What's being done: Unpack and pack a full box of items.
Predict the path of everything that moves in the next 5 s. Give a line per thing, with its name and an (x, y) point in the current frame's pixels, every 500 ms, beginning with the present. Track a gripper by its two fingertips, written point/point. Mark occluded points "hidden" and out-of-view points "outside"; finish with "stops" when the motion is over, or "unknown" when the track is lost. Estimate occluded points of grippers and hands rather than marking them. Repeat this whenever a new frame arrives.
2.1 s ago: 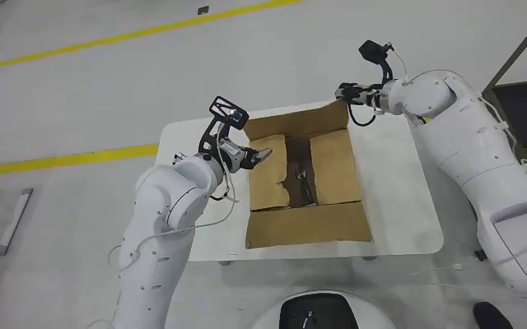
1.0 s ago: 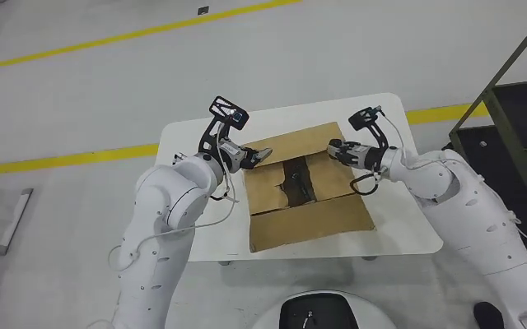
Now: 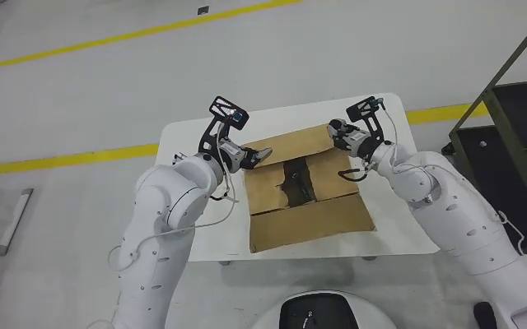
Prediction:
robot's left gripper: (226, 125)/(273, 154) (230, 148)/(267, 190) (224, 163)/(261, 205) (205, 192)/(238, 232) (232, 204)/(256, 252) (228, 180)/(260, 224) (224, 162)/(257, 200) (223, 161)/(255, 197) (204, 177)/(238, 211) (213, 189)/(244, 222) (213, 183)/(244, 213)
robot's right gripper: (327, 127)/(328, 126) (323, 133)/(323, 132) (324, 133)/(324, 133) (323, 135)/(324, 134) (322, 137)/(322, 137) (322, 131)/(323, 131) (347, 89)/(347, 89) (321, 134)/(322, 134) (316, 137)/(317, 137) (315, 139)/(316, 139) (316, 141)/(317, 141)

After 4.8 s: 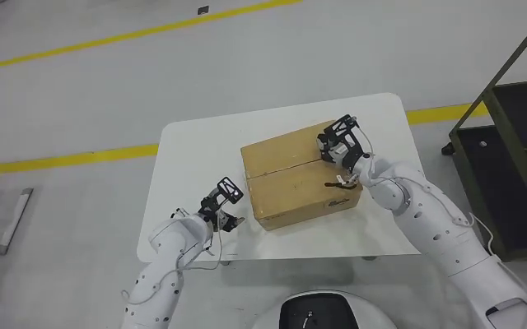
clear packing tape strip: (236, 192) (236, 191) (237, 190) (239, 188) (240, 191) (241, 192) (242, 190) (243, 185) (241, 181) (239, 177) (245, 167)
robot's left gripper: (213, 189)/(244, 222) (218, 178)/(248, 207) (220, 173)/(252, 198) (231, 174)/(237, 178) (226, 183)/(227, 184) (212, 188)/(240, 208) (221, 175)/(254, 199) (222, 169)/(249, 185) (204, 161)/(246, 180) (197, 152)/(242, 170) (215, 134)/(261, 158)

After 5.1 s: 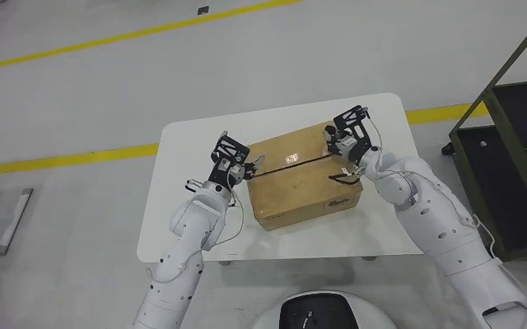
clear packing tape strip: (246, 165) (268, 161) (279, 163) (277, 164) (276, 164) stops
robot's left gripper: (221, 132)/(266, 158) (252, 126)/(292, 160) (283, 123)/(318, 164) (241, 138)/(282, 171) (188, 169)/(234, 187) (187, 170)/(233, 188) (187, 170)/(233, 188) (177, 173)/(224, 187) stops
robot's right gripper: (324, 132)/(324, 132) (356, 116)/(356, 116) (384, 112)/(387, 112) (357, 116)/(389, 111) (341, 128)/(376, 120) (300, 148)/(337, 127) (293, 153)/(330, 128) (288, 161)/(306, 143) (281, 165)/(296, 148) (281, 167)/(290, 157) (279, 145)/(280, 145)

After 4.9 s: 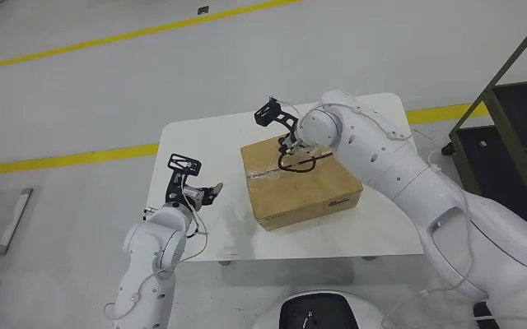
clear packing tape strip: (273, 163) (271, 161) (273, 160) (275, 160) (278, 160) (279, 161) (279, 161) (280, 161) (283, 162) (289, 164) (295, 166)
robot's left gripper: (178, 173)/(224, 187) (181, 173)/(228, 188) (193, 174)/(238, 192) (196, 172)/(240, 191) (242, 166)/(251, 171) (263, 168)/(263, 168) (265, 164)/(266, 164) (266, 168)/(266, 169) (267, 170)/(267, 171) (266, 169)/(273, 174) (227, 155)/(271, 180)
robot's right gripper: (282, 150)/(282, 150) (274, 140)/(274, 140) (290, 137)/(291, 137) (295, 141)/(296, 141) (299, 140)/(299, 140) (299, 142)/(299, 142) (301, 143)/(301, 143) (300, 145)/(301, 144) (306, 143)/(323, 135) (337, 141)/(363, 135) (338, 142)/(338, 142)

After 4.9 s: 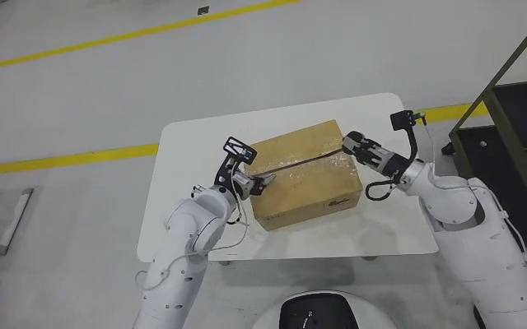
robot's left gripper: (236, 155)/(276, 179) (207, 163)/(252, 184) stops
robot's right gripper: (341, 139)/(343, 139) (331, 153)/(343, 151) (355, 135)/(378, 147) (344, 147)/(356, 151) (337, 144)/(350, 148) (333, 154)/(347, 158) (325, 159)/(335, 161) (327, 160)/(338, 162) (332, 166)/(337, 167) (334, 148)/(334, 148) (340, 149)/(340, 149)

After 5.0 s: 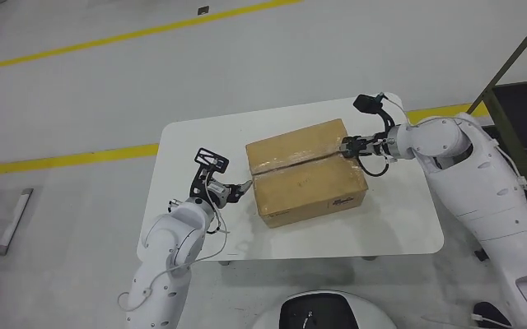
robot's left gripper: (208, 164)/(253, 184) (239, 155)/(258, 164) (251, 159)/(251, 159) (276, 155)/(276, 155) (280, 159)/(280, 159) (279, 161)/(280, 161) (280, 160)/(281, 160) (261, 148)/(290, 166) (198, 157)/(245, 169) (172, 164)/(221, 169) (172, 164)/(221, 169)
robot's right gripper: (340, 149)/(340, 149) (336, 149)/(337, 149) (339, 150)/(339, 150) (340, 148)/(340, 148) (341, 150)/(341, 150) (340, 150)/(342, 150) (346, 121)/(375, 128) (346, 114)/(357, 112) (315, 136)/(315, 135) (268, 163)/(269, 163) (287, 156)/(287, 156)

